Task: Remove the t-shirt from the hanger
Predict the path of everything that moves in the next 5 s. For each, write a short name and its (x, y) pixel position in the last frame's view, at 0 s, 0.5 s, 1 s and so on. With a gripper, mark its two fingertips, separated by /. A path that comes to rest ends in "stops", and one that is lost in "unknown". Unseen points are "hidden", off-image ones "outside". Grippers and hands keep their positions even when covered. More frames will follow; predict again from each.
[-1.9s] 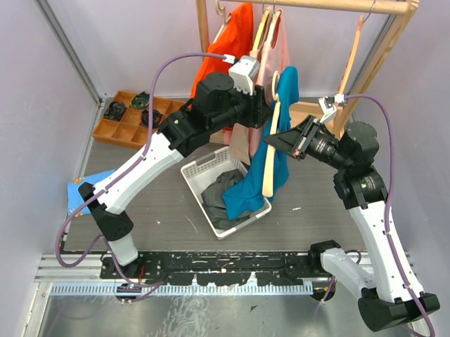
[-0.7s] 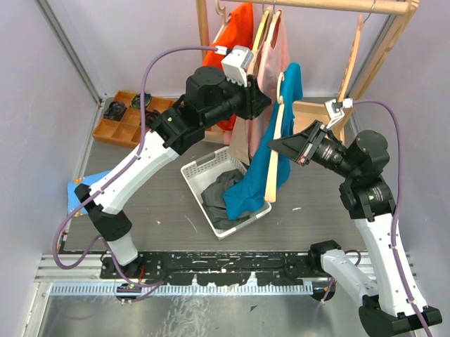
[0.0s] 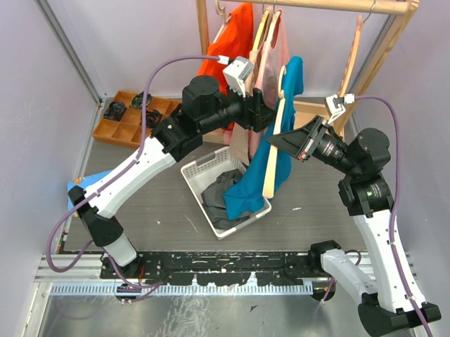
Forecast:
teal t-shirt: (266, 155) (264, 154) (265, 158) (266, 159) (266, 160) (266, 159) (263, 155) (264, 152) (266, 150) (265, 151) (257, 152)
cream plastic hanger: (275, 135) (275, 136) (276, 142) (278, 146) (278, 147) (278, 146) (280, 152) (284, 160) (290, 165) (300, 155) (304, 122)
robot's left gripper: (266, 106)/(280, 114) (276, 102)/(276, 102) (261, 90)/(262, 91) (255, 110)/(271, 119) (268, 113)/(283, 122) (281, 111)/(281, 111) (276, 90)/(276, 90) (279, 66)/(279, 66) (284, 70)/(284, 70) (279, 80)/(279, 80) (263, 90)/(263, 90)
robot's right gripper: (268, 139)/(268, 139) (268, 138)/(268, 138) (269, 146)/(269, 146) (270, 152)/(270, 152) (270, 153)/(270, 153) (270, 152)/(270, 152) (272, 157)/(272, 157) (273, 177)/(274, 177) (280, 195)/(280, 194) (290, 186)/(290, 186) (284, 146)/(284, 146)

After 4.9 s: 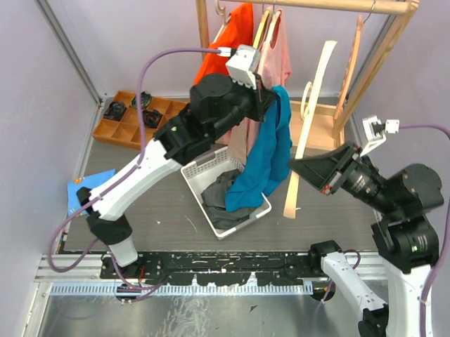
teal t-shirt: (262, 157) (240, 137) (216, 135) (208, 123) (181, 137) (200, 142) (218, 170) (221, 175) (222, 178) (224, 184) (225, 189)
cream plastic hanger: (307, 126) (296, 111) (292, 111) (292, 110) (291, 110) (290, 112) (288, 114) (284, 117) (286, 115) (288, 113) (287, 111)
pink t-shirt: (269, 83) (266, 81) (264, 82) (262, 86) stops
robot's left gripper: (275, 92)/(275, 92) (231, 69)/(231, 69) (201, 50)/(201, 50) (170, 42)/(170, 42) (150, 34)/(150, 34) (179, 48)/(179, 48) (218, 98)/(218, 98) (220, 110)/(220, 110) (223, 118)/(223, 118) (218, 129)/(218, 129) (214, 154)/(214, 154)
robot's right gripper: (288, 158)/(289, 158) (278, 133)/(279, 133) (275, 131)/(276, 131) (276, 130)/(276, 130) (275, 129)/(275, 129) (273, 131)/(274, 131) (273, 131)/(273, 131) (269, 125)/(270, 126) (273, 121)/(273, 121) (274, 117)/(274, 118) (274, 115)/(274, 115)

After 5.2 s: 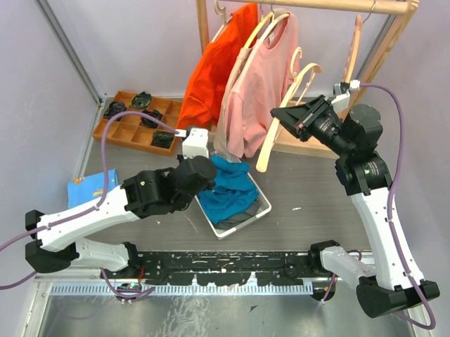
cream plastic hanger: (287, 110) (285, 87) (283, 69) (284, 56) (286, 50) (289, 48) (298, 51) (307, 54) (315, 56) (312, 54) (310, 52)
robot's left gripper: (209, 167)/(209, 167) (215, 190)/(229, 193) (203, 180)/(230, 183) (198, 149)/(227, 154) (197, 137)/(226, 144) (195, 135)/(224, 142) (194, 135)/(224, 141) (195, 134)/(225, 141) (194, 134)/(223, 140) (204, 134)/(233, 141) (204, 129)/(234, 135)
robot's right gripper: (273, 112)/(273, 113) (271, 95)/(271, 96) (270, 72)/(270, 72) (275, 57)/(275, 58) (277, 50)/(277, 50) (282, 44)/(282, 45) (291, 48)/(291, 49) (305, 52)/(305, 53) (307, 52)/(306, 61) (313, 69)/(314, 79) (324, 81)/(333, 92)

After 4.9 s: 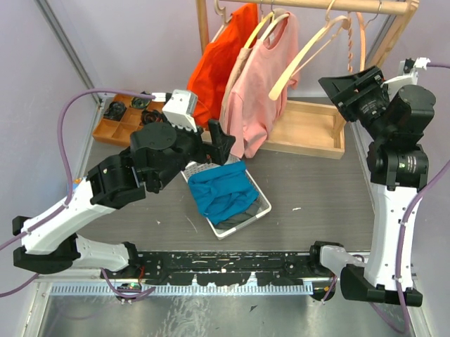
cream plastic hanger: (309, 52) (311, 53) (316, 55) (316, 55) (315, 56) (316, 57) (319, 56) (322, 56) (325, 55) stops
robot's left gripper: (204, 130)/(234, 136) (211, 127)/(241, 134) (211, 126)/(241, 133) (211, 126)/(241, 133) (207, 131)/(238, 137) (205, 128)/(236, 133) (195, 121)/(226, 125) (190, 119)/(222, 123) (190, 118)/(221, 122) stops
robot's right gripper: (323, 80)/(330, 91) (325, 92)/(336, 104) (326, 88)/(334, 101) (326, 88)/(334, 100) (319, 75)/(325, 85) (295, 40)/(299, 48) (257, 44)/(262, 52) (253, 58)/(260, 66) (246, 64)/(254, 71) (240, 71)/(247, 75) (256, 75)/(260, 78)

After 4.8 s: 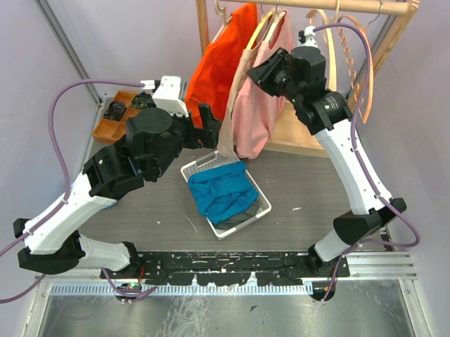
cream plastic hanger: (328, 53) (324, 54) (319, 55) (318, 54) (320, 54) (322, 54) (325, 54) (325, 53) (324, 53) (321, 54) (320, 52)
pink t-shirt: (262, 91) (268, 91) (270, 90) (270, 89) (270, 89) (275, 92) (281, 95) (285, 104) (288, 118) (292, 132) (298, 144)
cream hanger with metal hook: (267, 43) (276, 45) (282, 44) (284, 41) (284, 40) (283, 42) (287, 45) (292, 53) (295, 67) (300, 80) (309, 88)
robot's left gripper: (188, 116)/(220, 120) (198, 117)/(229, 121) (199, 115)/(230, 119) (197, 113)/(228, 118) (195, 110)/(226, 114) (198, 109)/(229, 114) (201, 111)/(232, 115) (206, 105)/(237, 109) (220, 95)/(252, 100) (237, 74)/(267, 77) (266, 63)/(293, 68)
robot's right gripper: (250, 73)/(254, 76) (272, 78)/(275, 80) (276, 69)/(279, 71) (277, 63)/(280, 65) (278, 59)/(280, 60) (281, 61)/(284, 62) (291, 59)/(294, 60) (299, 64)/(302, 65) (308, 83)/(311, 83) (319, 101)/(321, 101) (325, 112)/(327, 112)

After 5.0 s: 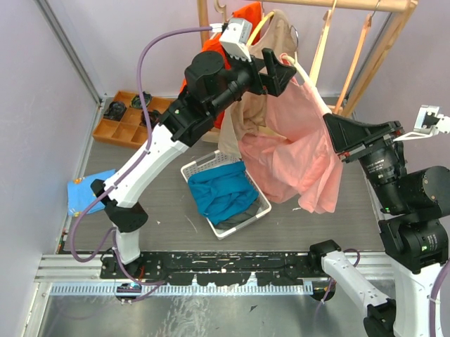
pink t-shirt: (298, 145) (301, 146) (298, 150) (296, 153) (295, 154) (295, 153) (295, 153) (295, 153) (293, 154) (286, 156) (278, 165)
cream hanger with metal hook: (309, 88) (315, 87) (307, 95) (303, 100) (302, 100) (302, 100) (302, 99) (301, 99) (298, 101) (292, 106) (287, 125)
robot's left gripper: (267, 63)/(295, 68) (279, 62)/(303, 69) (276, 61)/(299, 68) (274, 64)/(296, 70) (269, 69)/(292, 74) (276, 67)/(298, 72) (280, 69)/(294, 72) (291, 70)/(291, 70) (287, 79)/(287, 79) (278, 73)/(278, 73) (292, 88)/(292, 88)
robot's right gripper: (325, 112)/(327, 112) (331, 116)/(333, 116) (324, 121)/(326, 121) (322, 122)/(324, 122) (321, 123)/(323, 123) (321, 123)/(323, 123) (322, 121)/(324, 121) (320, 122)/(322, 122) (323, 119)/(332, 119) (320, 118)/(329, 118) (314, 121)/(323, 122)

